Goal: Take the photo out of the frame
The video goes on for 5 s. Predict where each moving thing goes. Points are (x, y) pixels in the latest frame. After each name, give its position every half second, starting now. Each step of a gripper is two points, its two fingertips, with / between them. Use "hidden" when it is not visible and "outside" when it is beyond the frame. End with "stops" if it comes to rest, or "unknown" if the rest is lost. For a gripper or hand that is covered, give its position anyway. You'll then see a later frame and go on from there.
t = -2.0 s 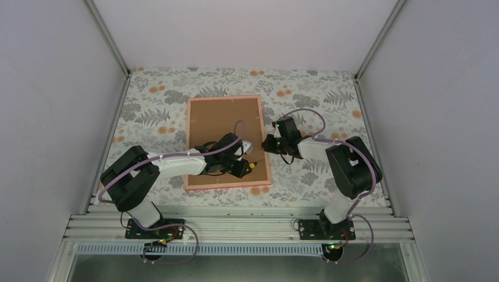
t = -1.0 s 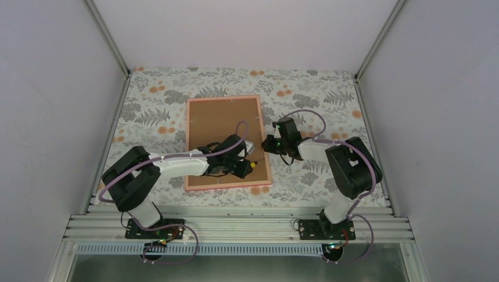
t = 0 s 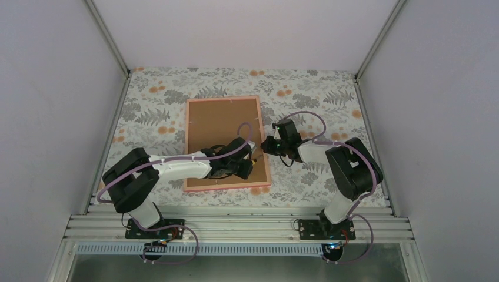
yellow and black screwdriver: (253, 164) (253, 164) (253, 163) (253, 162) (250, 159) (246, 158) (242, 156) (242, 147) (247, 138) (251, 135) (253, 133)
robot's left gripper: (248, 167)/(251, 169) (249, 169)/(252, 170) (248, 169)/(251, 170) (249, 166)/(252, 168) (247, 166)/(250, 167) (245, 169)/(249, 170) (240, 166)/(243, 167) (239, 151)/(242, 151) (244, 142)/(247, 143) (247, 141)/(250, 141) (250, 138)/(253, 139)
robot's right gripper: (261, 146)/(262, 146) (261, 146)/(263, 146) (261, 146)/(263, 146) (261, 146)/(263, 146) (261, 147)/(262, 147) (261, 147)/(262, 147) (264, 151)/(265, 151) (263, 138)/(268, 139) (262, 135)/(267, 136) stops

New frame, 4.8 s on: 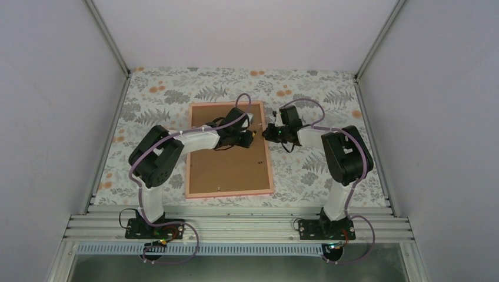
pink picture frame: (228, 148) (228, 148) (229, 148) (229, 148) (229, 148) (229, 148) (239, 146) (256, 142) stops
yellow and black screwdriver: (253, 134) (253, 132) (250, 130) (249, 131) (248, 131) (242, 135) (234, 136) (228, 139) stops
robot's left gripper: (249, 139)/(252, 139) (249, 137)/(252, 138) (248, 135)/(251, 135) (247, 135)/(251, 135) (246, 137)/(249, 137) (241, 141)/(244, 141) (231, 140)/(234, 140) (225, 144)/(228, 144) stops
robot's right gripper: (263, 134)/(264, 135) (263, 134)/(264, 135) (263, 134)/(264, 134) (263, 134)/(264, 134) (263, 134)/(264, 134) (264, 134)/(265, 135) (274, 136)/(275, 136) (294, 141)/(295, 142) (292, 142)/(298, 147) (282, 162)/(292, 167) (272, 174)/(282, 177)

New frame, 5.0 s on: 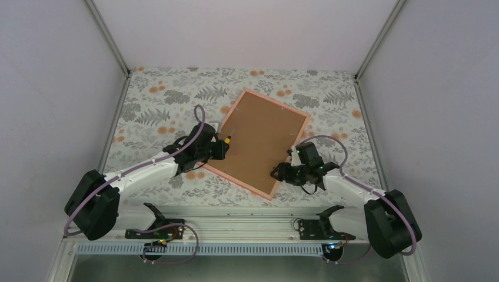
pink picture frame: (257, 142) (248, 139) (233, 131) (233, 131) (233, 131) (234, 131) (231, 135) (224, 140) (215, 145) stops
yellow and black screwdriver: (227, 141) (226, 142) (215, 140) (212, 139) (213, 140) (216, 141) (219, 143) (226, 146) (234, 149) (237, 150) (240, 151)
robot's left gripper: (225, 146)/(228, 146) (224, 147)/(227, 147) (213, 145)/(217, 145) (210, 144)/(213, 144) (212, 145)/(215, 144) (214, 145)/(217, 145) (217, 147)/(220, 147) (225, 152)/(228, 152) (232, 154)/(235, 154) (234, 155)/(237, 155) (237, 156)/(240, 156)
robot's right gripper: (271, 175)/(281, 178) (247, 181)/(258, 182) (221, 175)/(232, 174) (235, 147)/(247, 145) (272, 112)/(283, 114) (275, 116)/(286, 117) (274, 126)/(285, 128) (267, 141)/(277, 142) (253, 150)/(262, 150) (259, 145)/(270, 145) (262, 147)/(268, 147)

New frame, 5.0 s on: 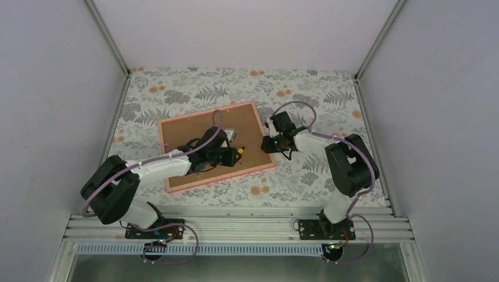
pink picture frame: (214, 145) (209, 147) (206, 147) (205, 147) (205, 147) (204, 147) (204, 147) (204, 147) (210, 148) (231, 137) (248, 129)
yellow and black screwdriver: (240, 151) (242, 153) (243, 155) (244, 155) (244, 154) (242, 153) (241, 153) (238, 155) (234, 152) (229, 149) (223, 147)
robot's left gripper: (237, 156)/(240, 156) (239, 158)/(242, 159) (241, 160)/(244, 160) (242, 160)/(245, 161) (241, 159)/(244, 159) (240, 157)/(243, 157) (238, 159)/(241, 159) (236, 160)/(239, 160) (232, 156)/(235, 157) (227, 155)/(230, 155) (221, 153)/(224, 153)
robot's right gripper: (262, 147)/(267, 147) (258, 152)/(262, 151) (256, 154)/(258, 154) (256, 154)/(257, 154) (255, 154)/(257, 154) (255, 154)/(257, 154) (255, 154)/(257, 154) (256, 154)/(257, 154) (259, 153)/(260, 153) (279, 151)/(280, 152) (289, 150)/(291, 151)

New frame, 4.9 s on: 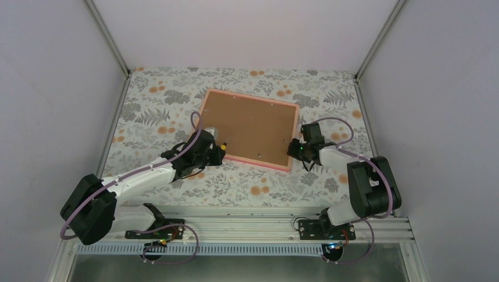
pink picture frame: (248, 129) (248, 129) (240, 129) (227, 126) (224, 125) (224, 125) (224, 125) (224, 125) (220, 130) (213, 136) (208, 138)
robot's right gripper: (290, 150)/(291, 150) (285, 153)/(291, 156) (269, 163)/(278, 165) (242, 171)/(251, 171) (236, 167)/(246, 165) (263, 122)/(274, 123) (270, 112)/(280, 114) (267, 120)/(277, 121) (262, 134)/(271, 134) (253, 150)/(261, 150) (246, 157)/(255, 156)

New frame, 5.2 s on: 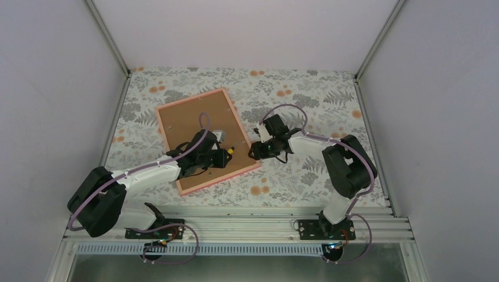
robot's right gripper: (249, 155)/(258, 154) (247, 148)/(254, 147) (248, 147)/(250, 147) (248, 151)/(249, 151) stops

